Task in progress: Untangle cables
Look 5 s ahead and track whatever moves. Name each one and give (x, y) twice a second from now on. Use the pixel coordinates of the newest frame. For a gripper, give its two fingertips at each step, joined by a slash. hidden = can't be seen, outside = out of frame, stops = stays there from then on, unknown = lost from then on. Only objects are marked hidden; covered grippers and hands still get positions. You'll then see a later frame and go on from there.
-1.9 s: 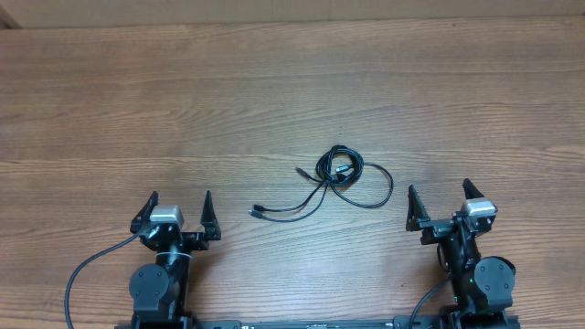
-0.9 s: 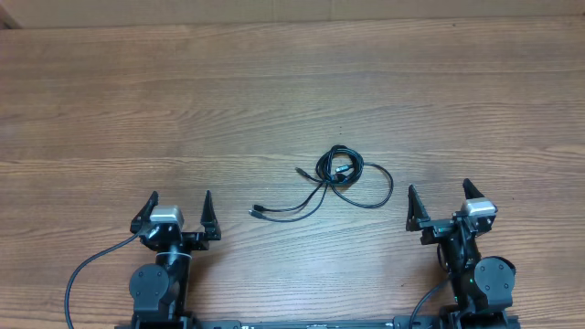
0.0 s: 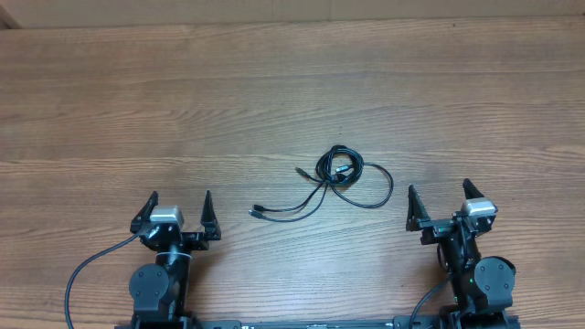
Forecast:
robot's left gripper: (159, 193)/(207, 193) (159, 193)/(208, 193) (163, 192)/(212, 193) (163, 191)/(212, 193) (156, 186)/(207, 188) (159, 167)/(211, 171) (186, 152)/(232, 162) (240, 180)/(269, 193) (239, 198)/(268, 198) (234, 187)/(271, 188) (246, 185)/(289, 191)

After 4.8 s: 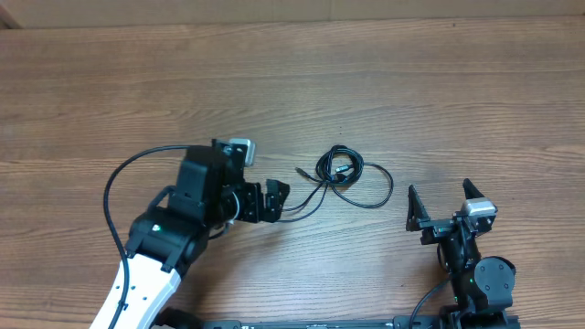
tangled black cable bundle: (335, 179) (335, 179) (335, 179) (335, 179) (335, 179) (317, 190) (292, 205) (292, 205) (296, 203) (300, 201) (304, 204)
robot's left gripper: (245, 183)/(286, 189) (243, 192)/(282, 195) (266, 174)/(302, 176) (302, 157)/(329, 155) (314, 166)/(327, 166) (302, 181)/(302, 181) (264, 191)/(300, 183) (271, 168)/(297, 185) (286, 191)/(287, 191) (281, 188)/(281, 188) (279, 200)/(279, 200)

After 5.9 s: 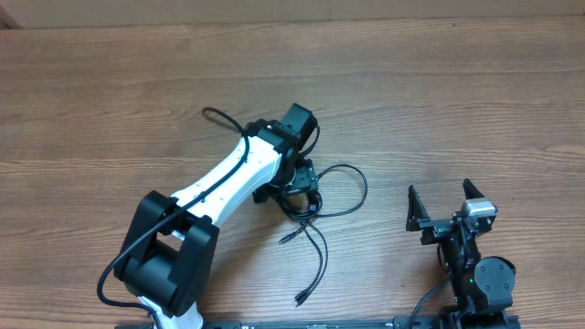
tangled black cable bundle: (313, 211) (312, 211) (312, 211) (303, 204) (294, 197) (285, 190) (247, 186) (231, 181) (245, 175) (259, 169) (268, 172)
robot's left gripper: (269, 196)/(305, 187) (275, 178)/(295, 186) (267, 197)/(289, 193) (274, 211)/(274, 210) (276, 184)/(277, 184) (262, 169)/(262, 169) (208, 167)/(209, 167) (200, 164)/(201, 164) (221, 174)/(221, 174) (241, 150)/(242, 150) (266, 155)/(266, 155)
robot's right gripper: (413, 187)/(462, 181) (413, 187)/(462, 181) (413, 187)/(462, 181) (413, 187)/(462, 181) (413, 187)/(462, 181) (413, 187)/(462, 181) (413, 187)/(462, 181) (413, 187)/(462, 181) (413, 187)/(462, 181) (371, 228)/(402, 190) (370, 243)/(380, 211)

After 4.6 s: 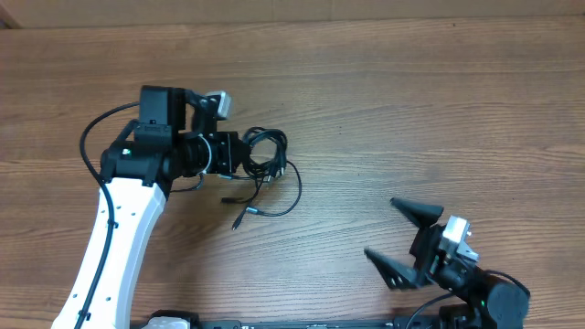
tangled black cable bundle: (262, 168) (270, 172) (278, 177) (280, 178) (283, 181) (297, 191) (300, 182) (300, 184) (301, 186) stops
robot's left gripper: (249, 150)/(250, 150) (267, 156)/(267, 156) (268, 162)/(268, 162) (268, 162)/(268, 162) (270, 166)/(270, 166) (286, 177)/(286, 178) (289, 170)/(289, 170) (290, 160)/(290, 160) (305, 173)/(306, 173) stops
robot's right gripper: (368, 247)/(391, 201) (369, 239)/(379, 213) (369, 216)/(377, 207) (368, 202)/(373, 195) (372, 189)/(383, 198) (365, 197)/(376, 207) (358, 208)/(366, 212) (329, 204)/(338, 206) (320, 191)/(326, 195) stops

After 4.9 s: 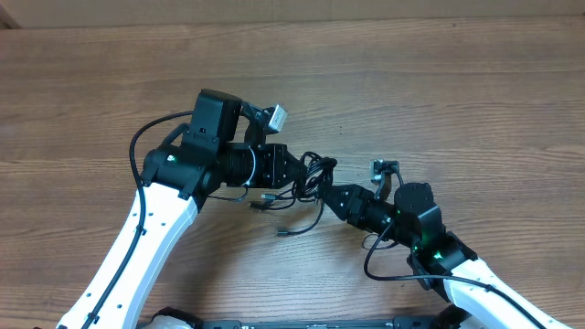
tangled black cable bundle: (304, 186) (308, 183) (318, 185) (325, 187) (311, 184) (303, 187) (298, 195) (299, 192) (298, 190) (296, 188) (291, 193)
robot's left gripper: (304, 170)/(305, 170) (309, 172)/(310, 172) (325, 185)/(325, 185) (331, 195)/(332, 195) (302, 167)/(303, 167) (303, 165)/(303, 165) (300, 161)/(300, 161) (300, 157)/(300, 157) (303, 159)/(303, 159) (301, 159)/(301, 159) (292, 163)/(292, 163)
robot's right gripper: (321, 191)/(329, 196) (322, 187)/(322, 187) (323, 181)/(323, 182) (321, 177)/(331, 188) (323, 184)/(339, 203) (323, 191)/(334, 201) (321, 191)/(333, 197) (312, 201)/(325, 205) (315, 194)/(322, 195) (307, 204)/(308, 204) (302, 216)/(303, 216)

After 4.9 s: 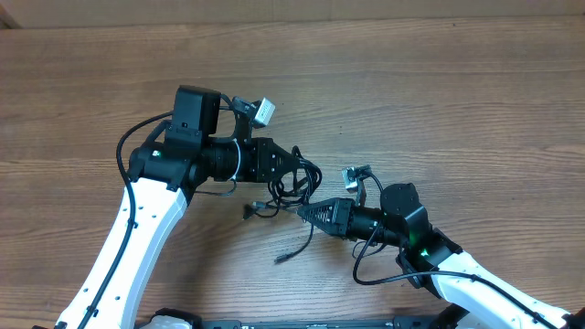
tangled black cable bundle: (292, 193) (290, 196) (309, 189) (327, 181) (325, 179) (318, 223) (322, 234) (324, 235) (312, 214) (314, 198) (320, 185)
robot's left gripper: (297, 163)/(297, 163) (270, 168)/(270, 168) (303, 191)/(303, 191) (324, 213)/(324, 213) (331, 217)/(331, 217) (289, 174)/(291, 175) (273, 172)/(291, 175) (262, 164)/(290, 169) (262, 166)/(287, 169) (252, 188)/(290, 176) (267, 191)/(299, 164)
robot's right gripper: (301, 212)/(302, 213) (301, 218)/(301, 219) (307, 193)/(307, 194) (323, 166)/(323, 169) (326, 162)/(340, 185) (331, 189)/(352, 212) (358, 190)/(380, 216) (327, 229)/(358, 233) (335, 228)/(335, 228) (332, 155)/(332, 155) (320, 163)/(320, 163)

